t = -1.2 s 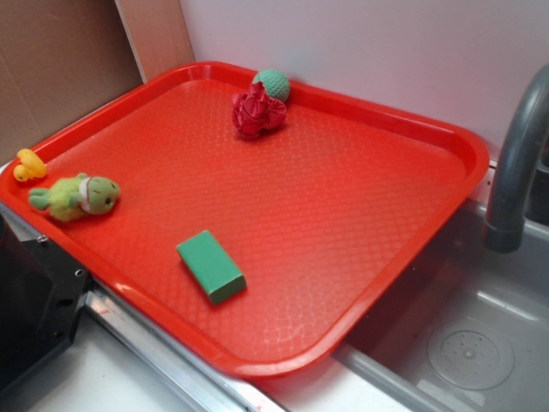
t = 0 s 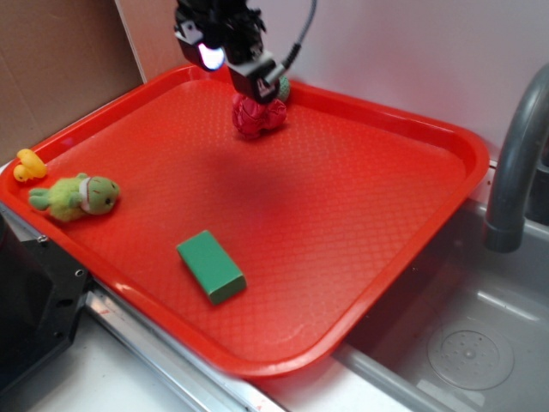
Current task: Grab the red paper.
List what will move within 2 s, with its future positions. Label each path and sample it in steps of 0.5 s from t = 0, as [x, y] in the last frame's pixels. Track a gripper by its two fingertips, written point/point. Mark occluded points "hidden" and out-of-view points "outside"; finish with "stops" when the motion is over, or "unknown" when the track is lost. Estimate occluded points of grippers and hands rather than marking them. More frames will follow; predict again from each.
crumpled red paper: [258, 112] [255, 112] [252, 112] [248, 112] [187, 49]
robot's right gripper: [222, 65]/[264, 88] [248, 98]/[289, 125] [234, 99]/[273, 126] [249, 107]/[274, 122] [190, 40]/[209, 46]

